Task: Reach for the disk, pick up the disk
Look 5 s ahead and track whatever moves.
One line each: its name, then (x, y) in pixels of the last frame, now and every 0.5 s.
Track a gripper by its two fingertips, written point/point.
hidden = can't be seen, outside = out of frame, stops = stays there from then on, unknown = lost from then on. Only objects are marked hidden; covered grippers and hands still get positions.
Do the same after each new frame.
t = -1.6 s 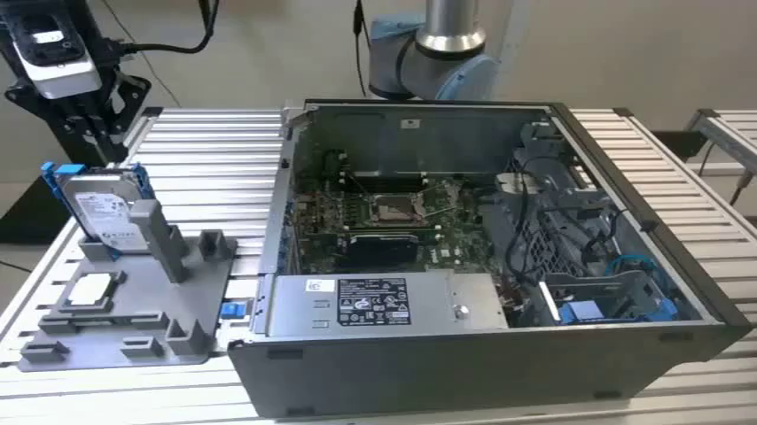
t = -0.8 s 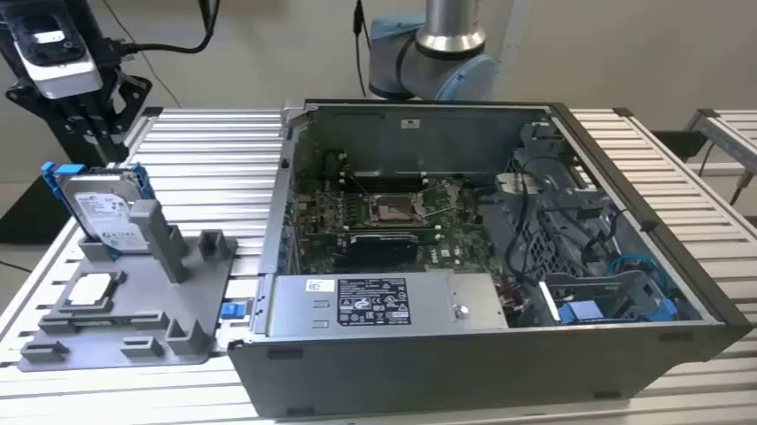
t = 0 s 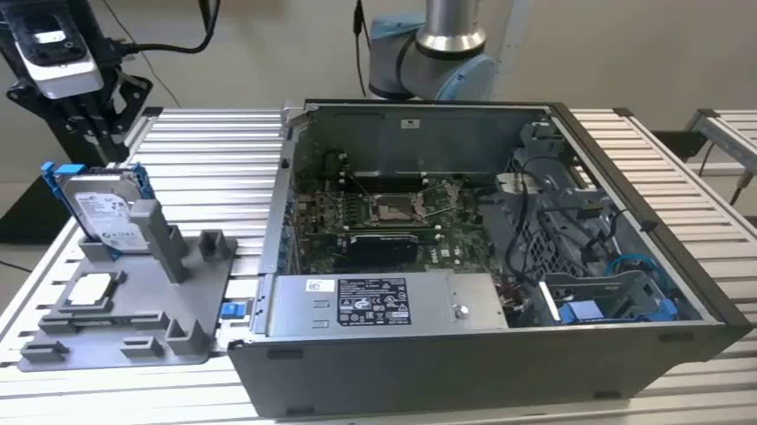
gripper: (121, 158)/(121, 158) (123, 155)/(123, 155) (124, 147)/(124, 147) (106, 148)/(106, 148) (89, 149)/(89, 149) (71, 151)/(71, 151) (60, 152)/(60, 152) stops

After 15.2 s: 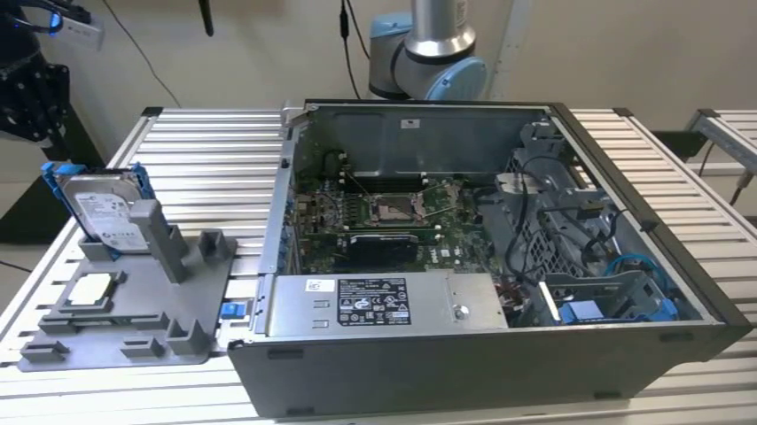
gripper: (61, 158)/(61, 158) (61, 158)/(61, 158) (76, 129)/(31, 172) (76, 129)/(31, 172) (77, 130)/(31, 173) (78, 131)/(33, 174) (78, 131)/(33, 175) (79, 132)/(34, 176) (80, 134)/(36, 178) (82, 137)/(38, 181) (84, 139)/(40, 183)

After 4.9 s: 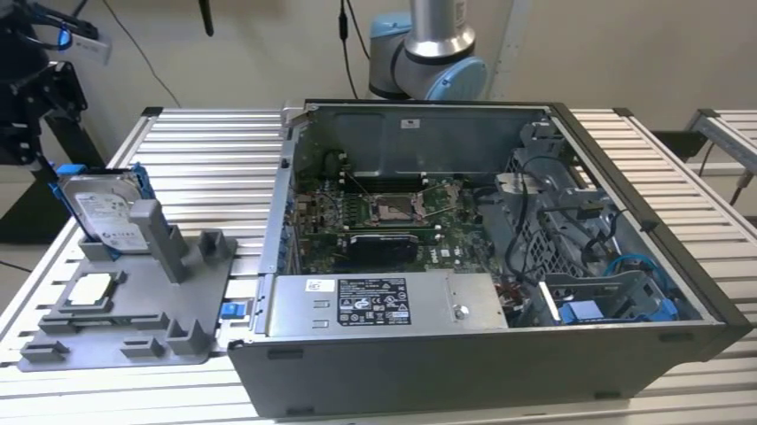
gripper: (83, 139)/(40, 183) (86, 140)/(43, 184) (89, 141)/(47, 184) (89, 141)/(48, 184) (90, 141)/(48, 184) (90, 142)/(49, 185) (92, 144)/(52, 186) (95, 146)/(56, 188) (96, 149)/(58, 192) (94, 153)/(59, 196) (94, 158)/(60, 201)

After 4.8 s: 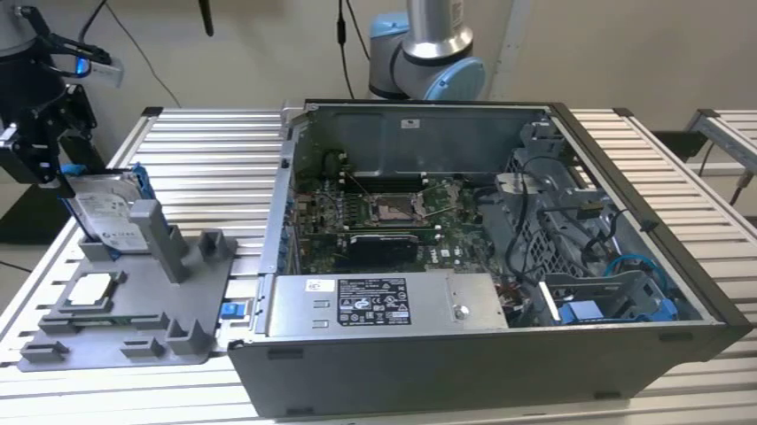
gripper: (94, 155)/(59, 199) (96, 160)/(62, 204) (100, 163)/(68, 207) (101, 168)/(70, 212) (101, 171)/(70, 216) (101, 171)/(70, 216) (101, 172)/(71, 216) (102, 173)/(71, 217) (104, 176)/(73, 220) (105, 178)/(75, 222) (96, 206)/(96, 206)

